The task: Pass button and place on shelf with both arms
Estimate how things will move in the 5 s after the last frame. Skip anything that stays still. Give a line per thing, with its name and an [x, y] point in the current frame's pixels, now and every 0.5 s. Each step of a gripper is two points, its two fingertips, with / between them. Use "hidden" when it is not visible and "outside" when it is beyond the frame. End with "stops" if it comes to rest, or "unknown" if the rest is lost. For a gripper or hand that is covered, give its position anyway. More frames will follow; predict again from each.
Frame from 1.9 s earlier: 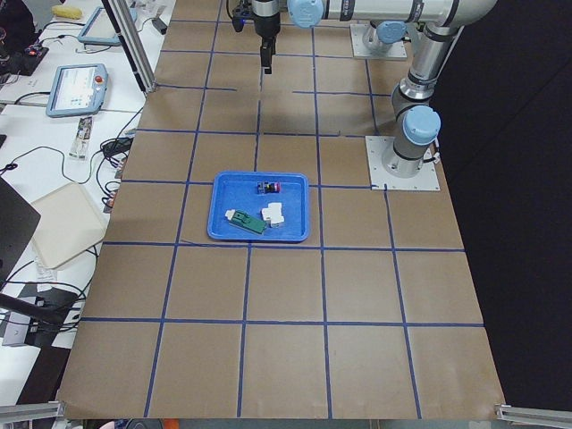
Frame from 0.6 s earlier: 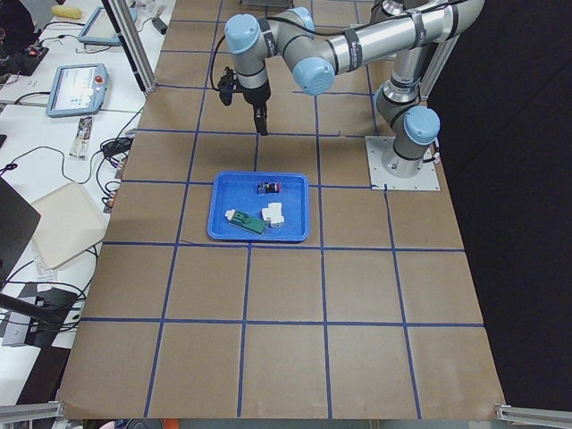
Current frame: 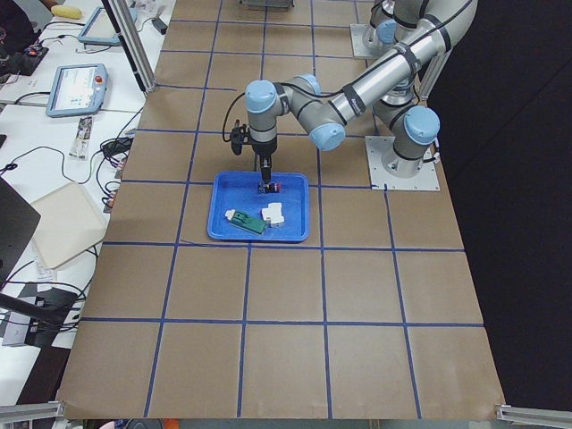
red-capped black push button: [269, 188] [269, 188] [269, 188] [269, 188] [269, 188] [267, 187] [264, 185] [261, 182] [260, 149] [259, 104] [259, 61]
robot's left gripper: [268, 182]/[267, 161] [274, 195]/[271, 176] [273, 200]/[271, 181] [276, 204]/[273, 186] [277, 204]/[275, 188] [277, 203]/[279, 186] [276, 200]/[278, 191] [272, 197]/[274, 188] [255, 164]/[260, 156] [244, 100]/[252, 94] [259, 70]/[267, 65]

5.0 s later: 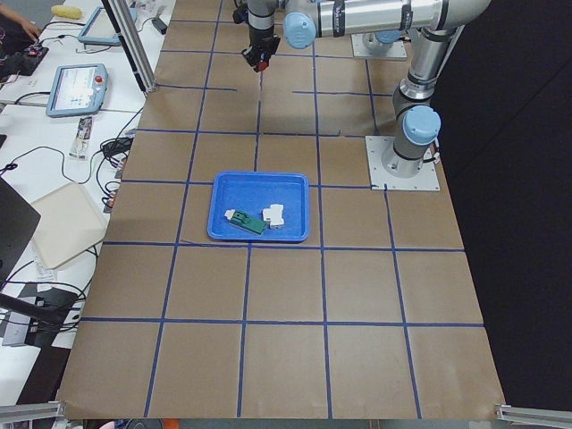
red-capped black push button: [258, 62] [262, 48] [266, 34] [270, 28] [273, 31] [275, 29] stops
robot's left gripper: [258, 72]/[266, 67] [265, 49]/[275, 45] [269, 39]/[279, 36] [270, 35]/[280, 33] [274, 43]/[284, 43] [275, 39]/[285, 38] [277, 35]/[287, 34] stops
robot's right gripper: outside outside outside [284, 4]/[264, 0] [289, 3]/outside [292, 7]/[269, 4] [294, 13]/[271, 11] [296, 14]/[273, 13] [296, 17]/[273, 17] [295, 22]/[273, 23] [286, 25]/[278, 24]

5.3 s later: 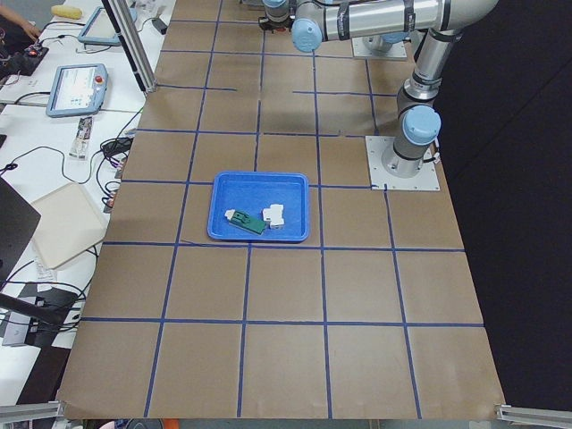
robot's left gripper: [275, 34]/[288, 32] [264, 42]/[288, 39] [260, 50]/[283, 44] [268, 56]/[285, 43] [271, 56]/[281, 38] [275, 54]/[279, 35] [275, 53]/[280, 34] [274, 55]/[281, 36] [275, 55]/[280, 37] [273, 65]/[275, 45] [275, 70]/[276, 50]
robot's right gripper: [285, 24]/[277, 24] [284, 25]/[276, 24] [276, 20]/[268, 19] [267, 2]/outside outside outside outside outside outside outside outside

